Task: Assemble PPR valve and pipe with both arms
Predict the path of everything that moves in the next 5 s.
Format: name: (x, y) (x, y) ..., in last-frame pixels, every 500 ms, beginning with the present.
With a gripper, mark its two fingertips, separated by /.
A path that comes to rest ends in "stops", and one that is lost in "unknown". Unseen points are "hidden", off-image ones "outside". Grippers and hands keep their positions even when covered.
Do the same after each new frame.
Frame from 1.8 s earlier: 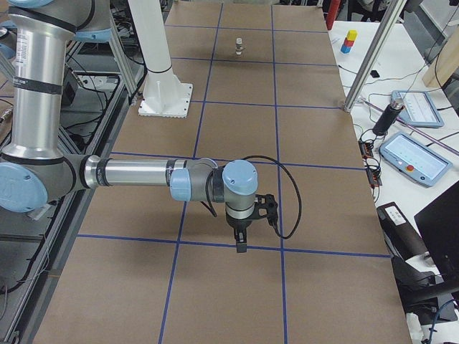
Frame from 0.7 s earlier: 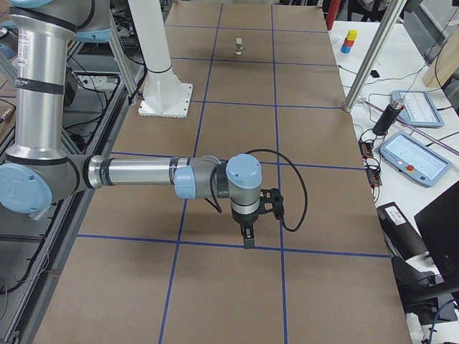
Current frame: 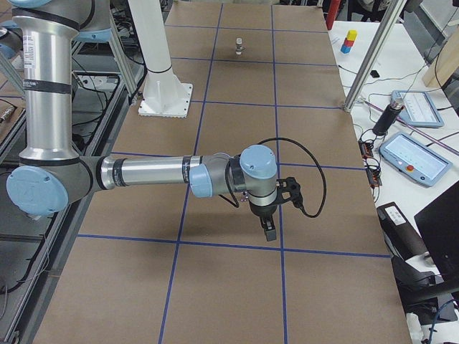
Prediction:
white PPR valve: (239, 46) (239, 46) (239, 46) (239, 46) (239, 46) (239, 46) (239, 46) (239, 46) (238, 46) (242, 50) (248, 56)
robot's left gripper: outside (278, 8)/(274, 13) (260, 21)/(256, 24) (247, 35)/(243, 40) (243, 42)/(240, 48) (243, 46)/(240, 52) (243, 46)/(240, 52) (243, 46)/(240, 52) (241, 48)/(239, 51) (242, 48)/(240, 51) (251, 54)/(249, 57)

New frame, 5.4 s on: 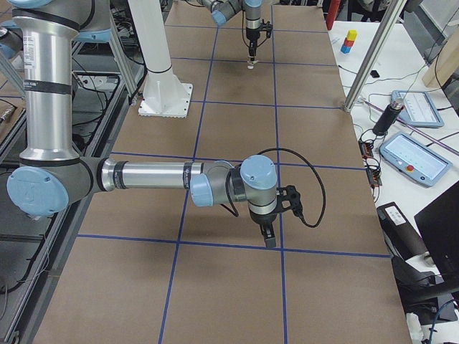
white PPR valve: (252, 61) (254, 74) (257, 87) (259, 98) stops
robot's left gripper: (254, 60)/(253, 64) (256, 79)/(255, 84) (261, 93)/(260, 98) (261, 96)/(260, 101) (261, 96)/(260, 101) (261, 92)/(260, 101) (263, 77)/(261, 86) (263, 41)/(257, 49) (274, 6)/(267, 14) outside outside
robot's right gripper: (263, 219)/(270, 243) (262, 219)/(269, 244) (262, 219)/(269, 243) (262, 218)/(269, 243) (262, 218)/(269, 243) (262, 218)/(269, 243) (263, 216)/(269, 241) (265, 201)/(269, 225) (256, 175)/(257, 197) (243, 176)/(245, 196) (240, 185)/(243, 204)

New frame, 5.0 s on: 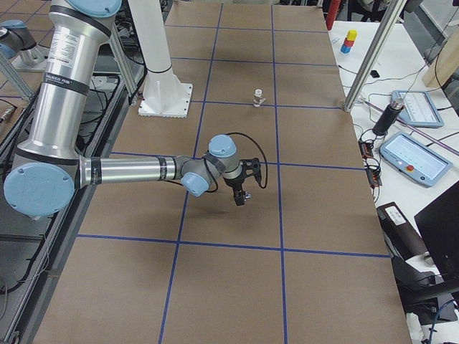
small metal pipe fitting: (245, 197) (245, 197) (245, 197) (246, 197) (246, 196) (251, 185) (264, 158) (275, 132) (268, 111) (262, 89) (262, 88)
robot's right gripper: (240, 184)/(243, 203) (245, 186)/(248, 203) (245, 186)/(247, 198) (245, 188)/(246, 199) (245, 191)/(246, 199) (251, 181)/(252, 186) (266, 153)/(268, 158) (273, 123)/(274, 128) (265, 96)/(265, 100) (262, 84)/(260, 87) (260, 84)/(258, 86)

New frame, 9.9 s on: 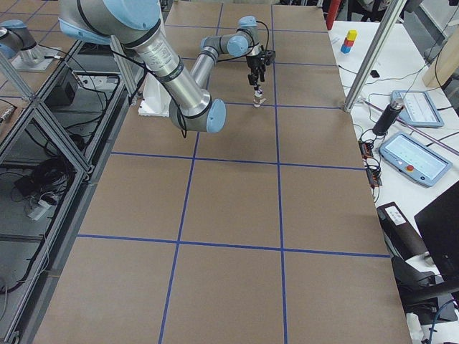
robot's right gripper: (262, 84)/(257, 91) (264, 78)/(258, 88) (282, 80)/(280, 92) (305, 109)/(310, 124) (294, 164)/(304, 184) (255, 217)/(264, 241) (243, 232)/(248, 257) stops

